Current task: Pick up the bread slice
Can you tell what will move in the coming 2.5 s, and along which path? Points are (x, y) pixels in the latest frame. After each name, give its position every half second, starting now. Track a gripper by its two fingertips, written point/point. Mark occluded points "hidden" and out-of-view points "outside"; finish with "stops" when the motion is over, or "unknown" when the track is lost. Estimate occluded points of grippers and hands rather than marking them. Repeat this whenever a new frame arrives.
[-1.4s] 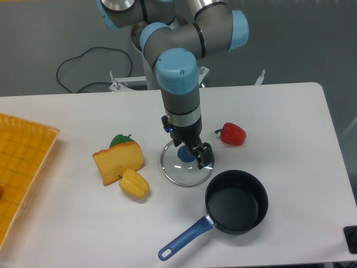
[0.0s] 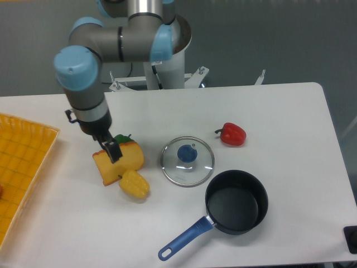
black two-finger gripper: (115, 161)/(96, 140) (110, 157)/(95, 138) (111, 157)/(97, 139) (116, 161)/(101, 143) (118, 163)/(105, 148) (115, 160)/(108, 153)

